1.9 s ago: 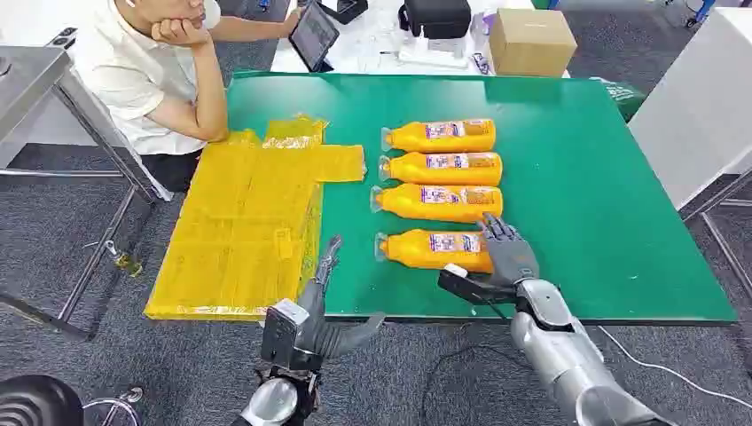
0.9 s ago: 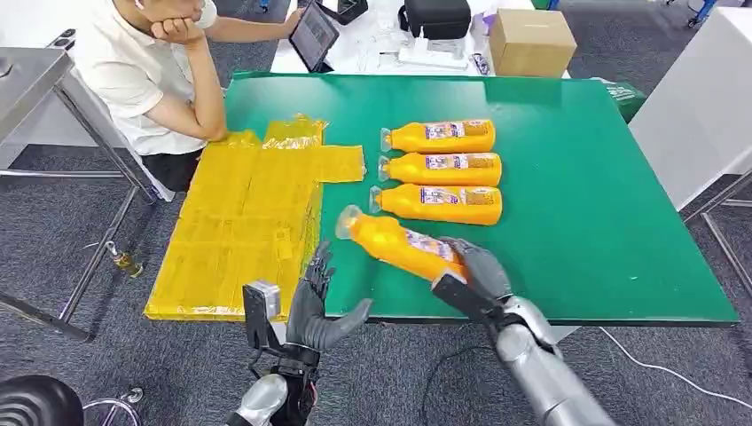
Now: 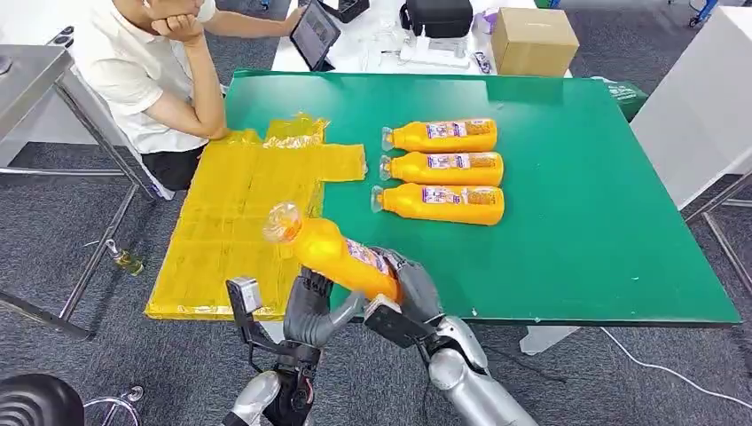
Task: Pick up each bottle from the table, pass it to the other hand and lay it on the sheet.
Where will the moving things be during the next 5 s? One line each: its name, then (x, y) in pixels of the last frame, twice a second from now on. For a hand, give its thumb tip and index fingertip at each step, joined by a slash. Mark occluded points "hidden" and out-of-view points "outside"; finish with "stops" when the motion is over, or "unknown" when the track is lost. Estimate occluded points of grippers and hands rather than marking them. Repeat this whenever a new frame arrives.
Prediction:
orange detergent bottle: (341, 259) (320, 277) (313, 274) (323, 284) (296, 263) (278, 253) (264, 249) stops
orange detergent bottle: (439, 204) (439, 204) (439, 204) (439, 204) (439, 204) (439, 204) (439, 204) (439, 204) (444, 218) (453, 244) (457, 252)
left robot hand: (361, 293)/(322, 241) (351, 285)/(309, 231) (342, 282)/(313, 241) (354, 297)/(317, 253) (313, 285)/(299, 235) (293, 277)/(288, 226) (288, 272)/(281, 225) (288, 269)/(281, 217) (298, 269)/(290, 204) (322, 257)/(297, 190) (370, 275)/(333, 192)
right robot hand: (378, 300)/(371, 248) (358, 317)/(345, 265) (343, 330)/(329, 253) (361, 341)/(381, 266) (477, 298)/(519, 244) (525, 282)/(573, 238) (527, 282)/(570, 242) (519, 284)/(558, 247) (505, 287)/(540, 252) (481, 293)/(519, 249) (449, 300)/(499, 244)
human hand (person's right) on the left: (186, 18)/(161, 20) (186, 16)/(161, 20) (186, 16)/(161, 20) (186, 15)/(161, 18) (182, 15)/(157, 17) (216, 33)/(198, 35) (273, 62)/(270, 67) (330, 110)/(338, 122) (372, 180)/(382, 203) (386, 219)/(390, 245) (315, 219)/(313, 244)

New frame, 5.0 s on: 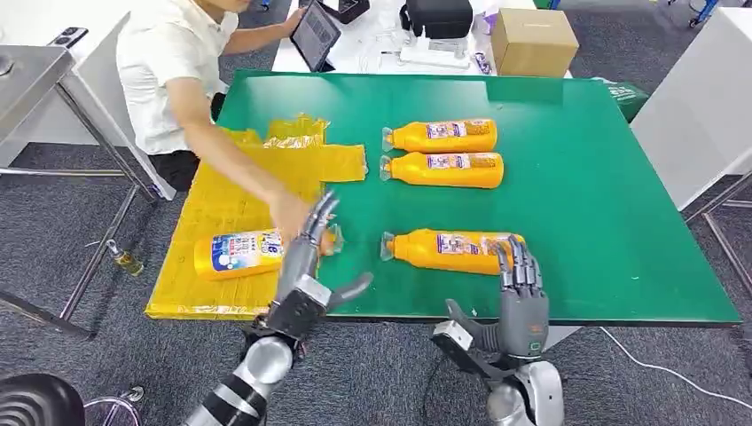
orange detergent bottle: (263, 249) (269, 140) (271, 119) stops
orange detergent bottle: (457, 252) (457, 252) (457, 252) (454, 249) (453, 245) (454, 241) (440, 240) (405, 244) (367, 251) (341, 258) (325, 259)
left robot hand: (370, 275)/(333, 192) (408, 309)/(380, 213) (419, 311)/(395, 209) (423, 313)/(400, 210) (425, 313)/(403, 211) (421, 309)/(399, 211) (408, 299)/(383, 217) (380, 283)/(347, 233) (367, 275)/(327, 239) (367, 270)/(327, 229) (355, 258)/(330, 221)
right robot hand: (449, 300)/(499, 244) (488, 288)/(515, 231) (466, 288)/(482, 228) (463, 281)/(479, 219) (461, 273)/(478, 213) (465, 263)/(480, 219) (455, 262)/(470, 224) (428, 275)/(439, 228) (398, 288)/(407, 233) (372, 295)/(379, 238) (352, 302)/(359, 239)
human hand (person's right) on the left: (315, 219)/(313, 244) (310, 136)/(295, 159) (300, 125)/(304, 142) (290, 139)/(295, 152) (283, 151)/(288, 159) stops

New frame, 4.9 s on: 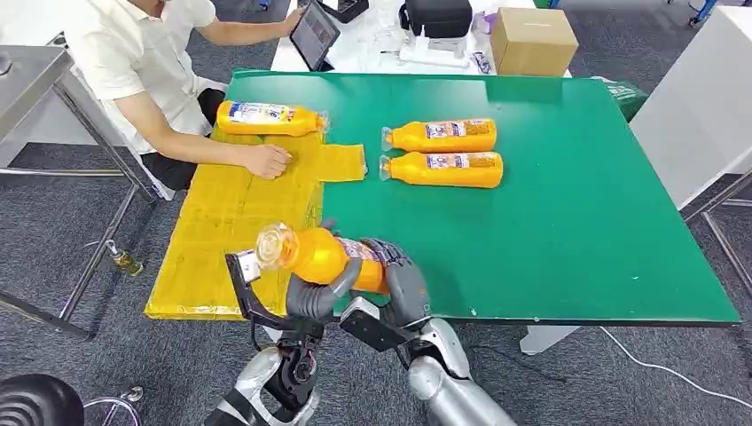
orange detergent bottle: (327, 260) (320, 253) (293, 271) (246, 246) (237, 239) (252, 242) (267, 246) (267, 246) (264, 226) (260, 201) (265, 171)
orange detergent bottle: (443, 169) (443, 169) (443, 169) (443, 169) (445, 169) (449, 169) (454, 169) (457, 236) (458, 251) stops
left robot hand: (357, 259)/(330, 220) (347, 254)/(330, 227) (324, 280)/(280, 244) (267, 265)/(250, 220) (258, 260)/(251, 208) (281, 262)/(271, 205) (303, 265)/(291, 201) (331, 253)/(303, 190) (347, 259)/(303, 190) (360, 269)/(300, 193) (371, 271)/(308, 191)
right robot hand: (356, 299)/(361, 240) (334, 314)/(354, 237) (363, 333)/(394, 252) (486, 304)/(560, 224) (523, 292)/(607, 214) (504, 289)/(576, 214) (485, 287)/(544, 215) (481, 288)/(538, 217) (479, 289)/(524, 224) (477, 290)/(507, 231) (472, 288)/(498, 229)
human hand (person's right) on the left: (284, 149)/(289, 159) (283, 149)/(288, 158) (316, 139)/(321, 151) (370, 148)/(372, 167) (395, 153)/(397, 174) (401, 154)/(403, 175) (408, 155)/(410, 177) (410, 222)/(399, 242) (368, 216)/(354, 240) (315, 191)/(300, 220) (254, 184)/(252, 206)

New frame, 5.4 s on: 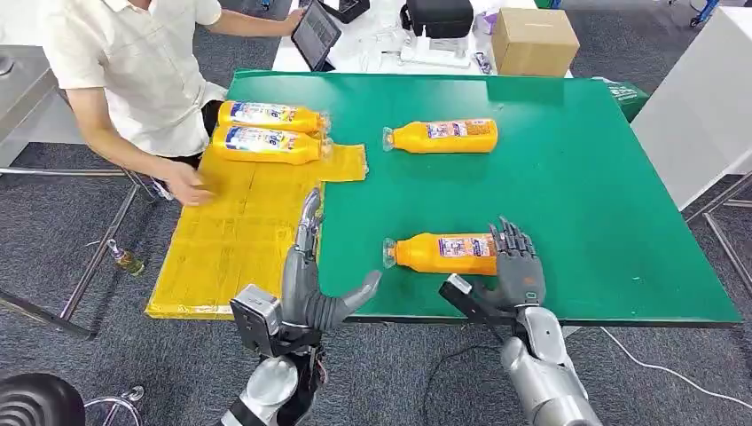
orange detergent bottle: (457, 253) (457, 249) (459, 244) (447, 239) (413, 233) (377, 239) (355, 252) (340, 262) (338, 261) (327, 257) (306, 249)
left robot hand: (378, 272)/(317, 188) (384, 274)/(323, 191) (384, 272)/(325, 190) (377, 271)/(327, 206) (363, 275)/(324, 236) (361, 271)/(319, 233) (368, 269)/(323, 235) (373, 267)/(327, 239) (367, 263)/(322, 237) (353, 261)/(315, 233) (323, 262)/(303, 224)
right robot hand: (468, 285)/(492, 225) (462, 275)/(481, 226) (469, 268)/(482, 225) (460, 261)/(473, 223) (435, 261)/(443, 227) (404, 277)/(407, 238) (383, 292)/(387, 250) (367, 306)/(373, 260) (365, 320)/(371, 258) (387, 320)/(401, 249) (445, 299)/(482, 232)
human hand (person's right) on the left: (204, 182)/(215, 195) (202, 154)/(201, 169) (204, 155)/(205, 169) (202, 159)/(204, 173) (200, 162)/(201, 175) (204, 138)/(202, 154) (235, 120)/(246, 138) (258, 114)/(279, 134) (222, 148)/(230, 166) (202, 159)/(203, 176) (206, 136)/(209, 151)
human hand (person's left) on the right: (297, 13)/(305, 7) (297, 14)/(305, 9) (291, 18)/(299, 20) (289, 18)/(298, 22) (286, 17)/(294, 22) (226, 43)/(234, 56) (199, 94)/(197, 107) (186, 139)/(176, 150) stops

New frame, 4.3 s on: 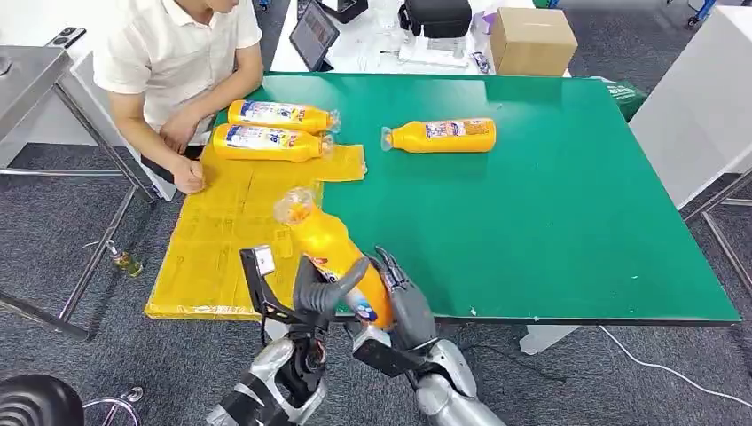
orange detergent bottle: (336, 260) (314, 252) (293, 244) (282, 242) (284, 241) (281, 238) (273, 216) (266, 194) (255, 171) stops
orange detergent bottle: (442, 136) (442, 136) (442, 136) (442, 136) (442, 136) (463, 232) (465, 239) (466, 246) stops
left robot hand: (364, 260)/(320, 237) (335, 261)/(307, 227) (305, 263)/(295, 218) (293, 264)/(294, 208) (298, 261)/(296, 198) (357, 259)/(350, 184) (387, 280)/(374, 194) (417, 301)/(397, 205) (423, 304)/(403, 206) (427, 301)/(404, 204) (435, 299)/(415, 198)
right robot hand: (363, 328)/(369, 257) (422, 307)/(449, 239) (481, 286)/(530, 221) (509, 275)/(568, 214) (502, 278)/(557, 220) (502, 285)/(555, 229) (493, 283)/(536, 226) (485, 281)/(517, 222) (493, 285)/(502, 227) (485, 280)/(491, 222) (475, 274)/(481, 215)
human hand (person's right) on the left: (200, 168)/(201, 186) (204, 145)/(207, 161) (209, 122)/(213, 136) (284, 71)/(290, 80) (411, 122)/(404, 139) (430, 221)/(411, 231) (361, 200)/(353, 216) (291, 179)/(295, 201) (261, 151)/(270, 179) (192, 198)/(189, 214) (194, 195)/(193, 213)

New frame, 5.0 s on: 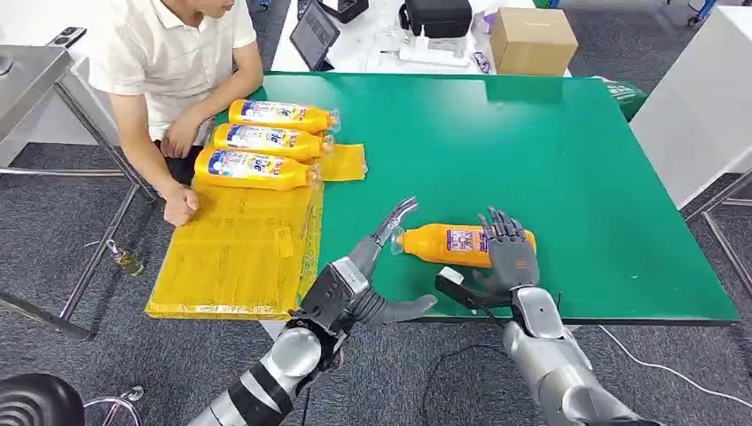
orange detergent bottle: (466, 246) (467, 242) (467, 239) (469, 237) (474, 238) (478, 240) (443, 245) (378, 265) (345, 274) (329, 276) (321, 271)
left robot hand: (435, 299)/(415, 198) (437, 303)/(418, 202) (438, 307)/(422, 206) (425, 308)/(404, 214) (389, 305)/(354, 227) (353, 301)/(303, 240) (338, 307)/(297, 254) (338, 300)/(304, 249) (348, 295)/(308, 252) (360, 296)/(328, 237) (359, 294)/(342, 238)
right robot hand: (475, 274)/(481, 215) (480, 269)/(491, 216) (485, 263)/(501, 217) (490, 264)/(509, 223) (496, 275)/(513, 235) (502, 285)/(518, 247) (458, 301)/(482, 251) (404, 314)/(422, 260) (378, 321)/(391, 266) (367, 325)/(375, 265) (360, 332)/(362, 261)

